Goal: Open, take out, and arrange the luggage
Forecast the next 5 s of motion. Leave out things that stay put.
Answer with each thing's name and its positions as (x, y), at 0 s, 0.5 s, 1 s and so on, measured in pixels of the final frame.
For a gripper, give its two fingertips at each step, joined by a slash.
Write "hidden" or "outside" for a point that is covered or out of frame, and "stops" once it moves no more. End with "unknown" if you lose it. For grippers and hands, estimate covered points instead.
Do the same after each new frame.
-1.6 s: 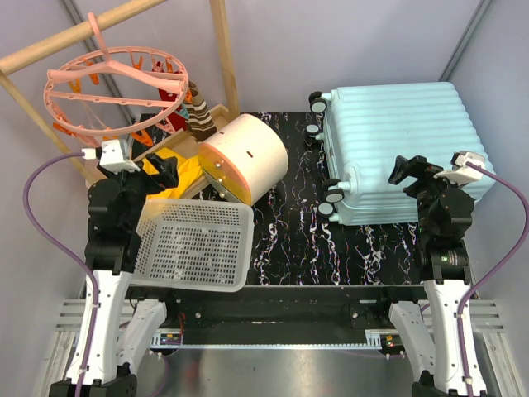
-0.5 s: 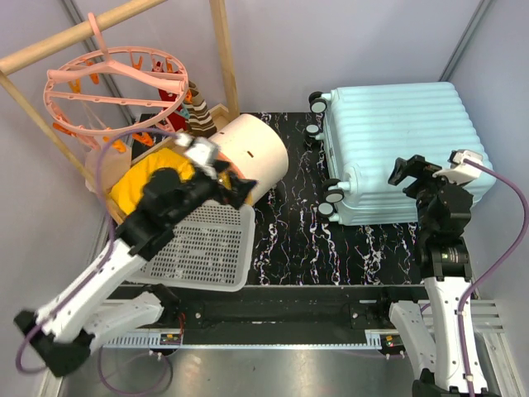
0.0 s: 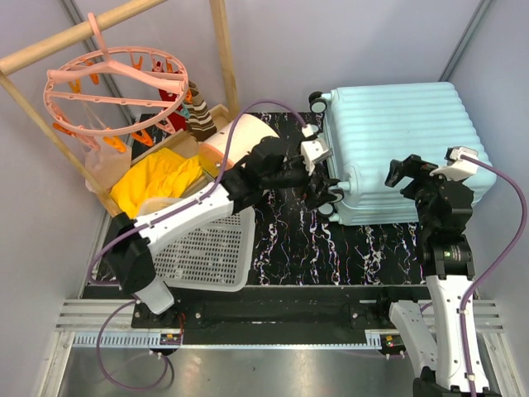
light blue suitcase: (401, 154) (400, 153) (399, 153) (396, 152) (380, 148) (362, 145) (364, 144) (365, 142) (364, 142) stops
robot's left gripper: (324, 170)/(337, 197) (335, 179)/(344, 205) (339, 184)/(344, 196) (326, 176)/(332, 188) (305, 172)/(313, 184) (292, 172)/(301, 184) (293, 173)/(302, 184) (295, 171)/(304, 182) (295, 169)/(304, 180) (288, 169)/(297, 182) (286, 171)/(295, 184)
robot's right gripper: (393, 160)/(424, 170) (391, 153)/(421, 163) (391, 153)/(421, 163) (390, 156)/(421, 165) (395, 145)/(426, 157) (428, 143)/(457, 159) (432, 151)/(457, 172) (432, 139)/(457, 155) (426, 138)/(450, 151) (415, 133)/(439, 143) (422, 140)/(439, 146)

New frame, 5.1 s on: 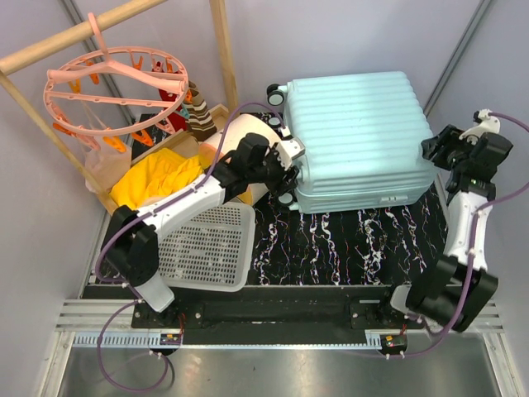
robot's left gripper: (287, 171)/(296, 184) (281, 156)/(301, 178) (253, 107)/(283, 118) (256, 97)/(283, 107) (252, 82)/(276, 90) (246, 74)/(270, 82) (240, 67)/(265, 73) (232, 62)/(257, 66) (224, 63)/(249, 72) (234, 77)/(258, 89) (263, 88)/(287, 109)
robot's right gripper: (422, 143)/(438, 148) (412, 158)/(435, 169) (369, 135)/(395, 140) (351, 155)/(376, 160) (359, 153)/(386, 157) (358, 155)/(385, 159) (357, 156)/(384, 160) (357, 157)/(382, 161) (356, 157)/(381, 161) (357, 161)/(383, 164) (360, 165)/(386, 167)

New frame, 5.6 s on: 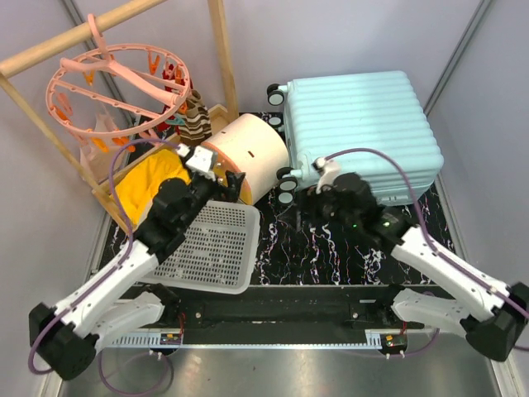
white perforated plastic basket: (194, 246) (198, 245) (201, 245) (215, 246) (240, 247) (241, 247) (241, 247) (234, 247) (217, 245) (206, 244) (206, 244)
robot's left gripper: (215, 161)/(244, 172) (165, 199)/(194, 192) (157, 205)/(186, 194) (145, 207)/(173, 192) (148, 214)/(173, 199) (133, 227)/(152, 206) (115, 228)/(131, 203) (133, 205)/(154, 186) (190, 187)/(218, 185) (278, 195)/(304, 207) (298, 208)/(322, 219)
robot's right gripper: (281, 217)/(302, 209) (245, 253)/(267, 243) (248, 248)/(269, 241) (270, 241)/(292, 235) (298, 239)/(320, 235) (298, 240)/(321, 236) (293, 241)/(315, 236) (277, 241)/(296, 236) (250, 233)/(274, 226) (348, 192)/(377, 199) (407, 152)/(430, 169)

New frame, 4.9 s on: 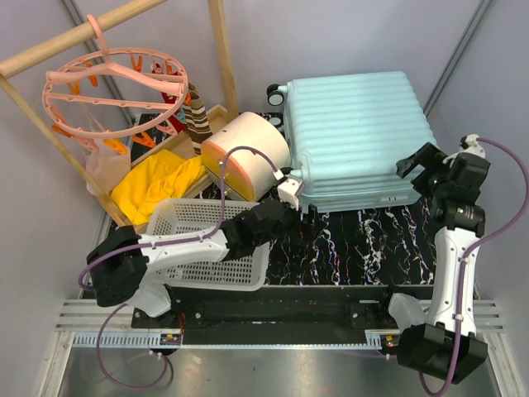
light blue suitcase: (360, 143) (360, 143) (363, 138) (369, 136) (369, 136) (369, 136) (369, 136) (374, 136) (387, 141) (393, 151) (395, 155)
robot's left gripper: (301, 210)/(325, 222) (292, 198)/(317, 209) (316, 196)/(335, 214) (335, 209)/(351, 234) (239, 158)/(264, 169) (232, 173)/(257, 181) (232, 173)/(257, 181) (233, 174)/(258, 182) (241, 179)/(264, 188) (285, 172)/(306, 189) (300, 161)/(322, 178)
robot's right gripper: (399, 163)/(422, 180) (408, 161)/(426, 180) (411, 159)/(428, 178) (375, 155)/(396, 167) (311, 185)/(332, 194) (305, 184)/(324, 202) (307, 178)/(321, 197) (317, 185)/(318, 186) (377, 206)/(378, 207) (409, 219)/(410, 220) (425, 223)/(426, 224)

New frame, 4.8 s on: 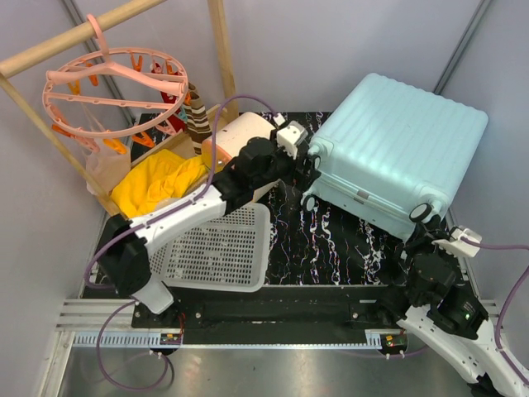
light blue suitcase: (395, 155) (395, 155) (387, 154) (370, 149) (362, 145) (362, 145) (362, 145) (362, 145) (379, 147) (391, 150) (399, 152)
robot's left gripper: (298, 156)/(320, 173) (302, 165)/(322, 180) (302, 174)/(312, 183) (283, 183)/(295, 191) (335, 217)/(335, 217) (322, 199)/(341, 223) (203, 170)/(233, 176) (191, 176)/(220, 182) (195, 184)/(222, 190) stops
robot's right gripper: (424, 223)/(425, 224) (425, 224)/(427, 225) (428, 223)/(429, 224) (414, 206)/(423, 210) (377, 183)/(408, 194) (343, 178)/(374, 182) (292, 183)/(320, 184) (282, 180)/(307, 180) (312, 183)/(327, 184) (367, 208)/(385, 208) (358, 171)/(386, 176)

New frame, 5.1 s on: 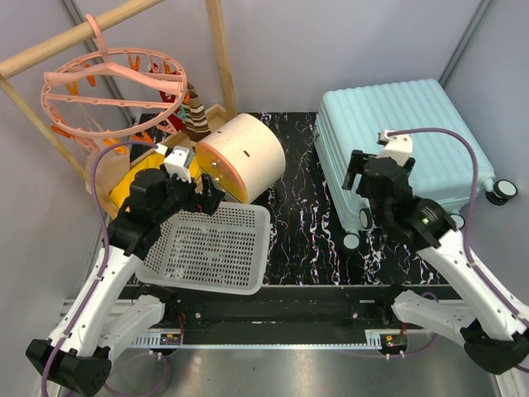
light blue suitcase: (399, 152) (399, 152) (399, 152) (399, 150) (394, 150) (384, 150) (374, 154) stops
robot's left gripper: (198, 185)/(224, 193) (198, 187)/(224, 195) (203, 185)/(229, 194) (207, 184)/(232, 193) (208, 185)/(233, 193) (209, 184)/(234, 193) (210, 183)/(234, 192) (211, 183)/(235, 192) (226, 190)/(249, 203) (246, 180)/(268, 196) (228, 174)/(252, 187)
robot's right gripper: (352, 169)/(383, 173) (343, 167)/(375, 170) (356, 203)/(386, 206) (353, 203)/(373, 202) (345, 199)/(364, 196) (317, 202)/(339, 195) (298, 216)/(318, 204) (334, 216)/(354, 212) (354, 202)/(363, 202) (309, 204)/(333, 202) (302, 199)/(326, 197)

